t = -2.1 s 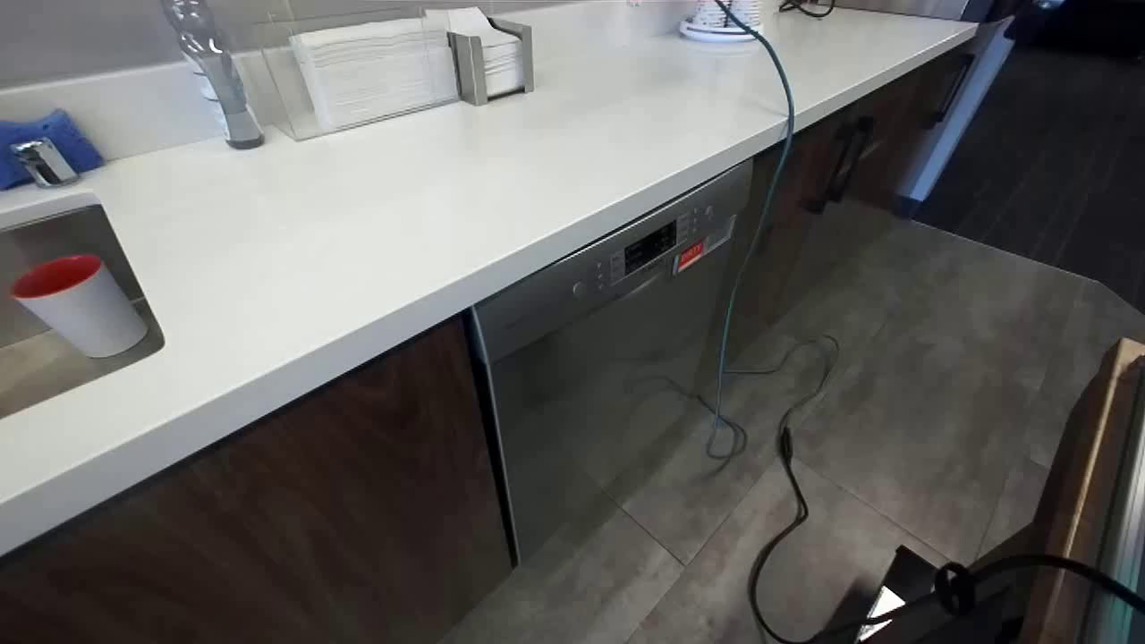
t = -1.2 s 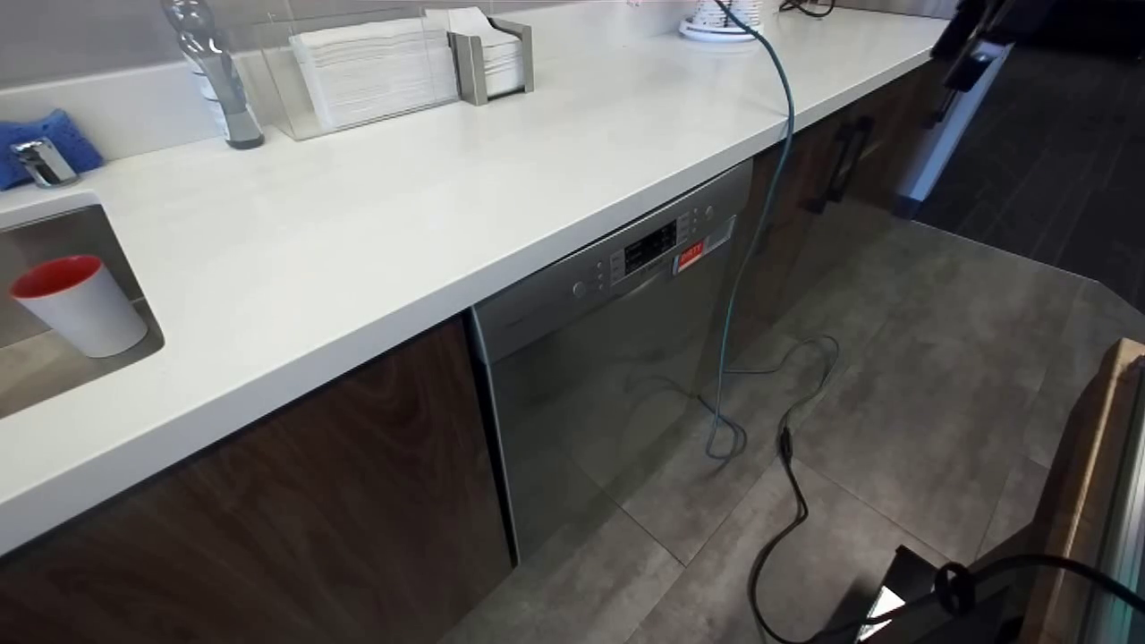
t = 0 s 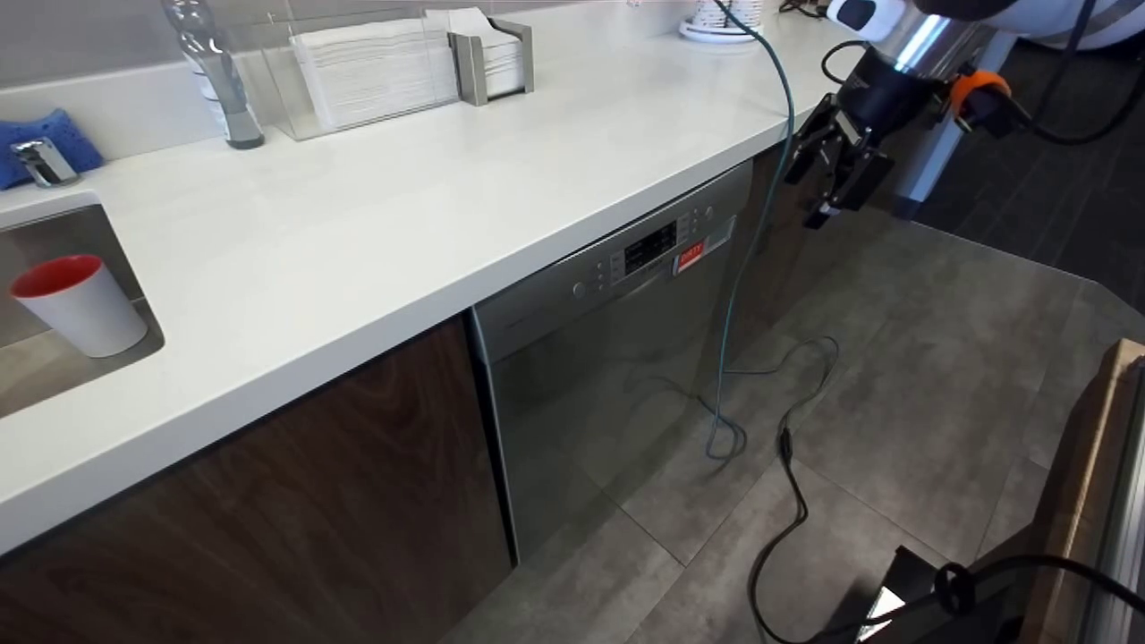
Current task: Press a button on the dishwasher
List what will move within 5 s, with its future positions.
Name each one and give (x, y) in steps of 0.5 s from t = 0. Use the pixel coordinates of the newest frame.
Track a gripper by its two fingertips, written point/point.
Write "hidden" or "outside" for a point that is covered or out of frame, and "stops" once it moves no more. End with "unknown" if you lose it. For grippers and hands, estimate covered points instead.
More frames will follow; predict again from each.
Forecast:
gripper: (788, 182)/(807, 223) (784, 180)/(802, 221) (776, 180)/(790, 217) (761, 213)/(767, 246) (741, 237)/(738, 257) (724, 242)/(724, 246) (718, 243)/(718, 244) (708, 233)/(708, 233) stops

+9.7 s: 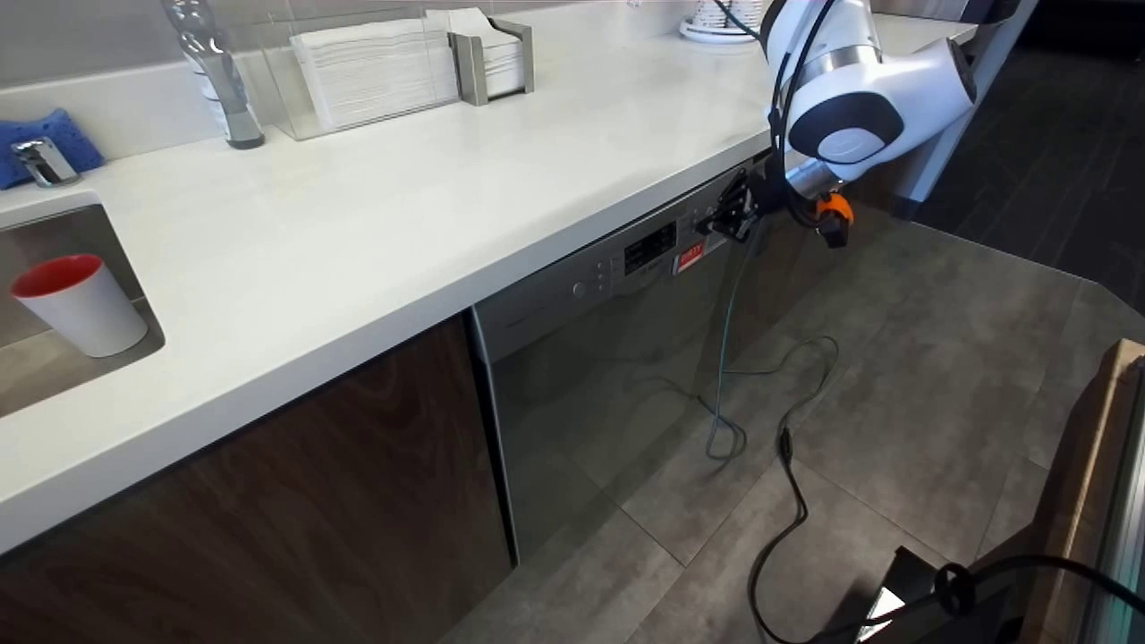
gripper: (700, 230)/(700, 230) (700, 231)/(700, 231) (700, 231)/(700, 232) (700, 231)/(700, 232) (700, 231)/(700, 232) (699, 233)/(699, 234) (699, 233)/(699, 234) (699, 233)/(699, 233) (700, 233)/(700, 234) (718, 221)/(718, 228) (763, 207)/(772, 238)

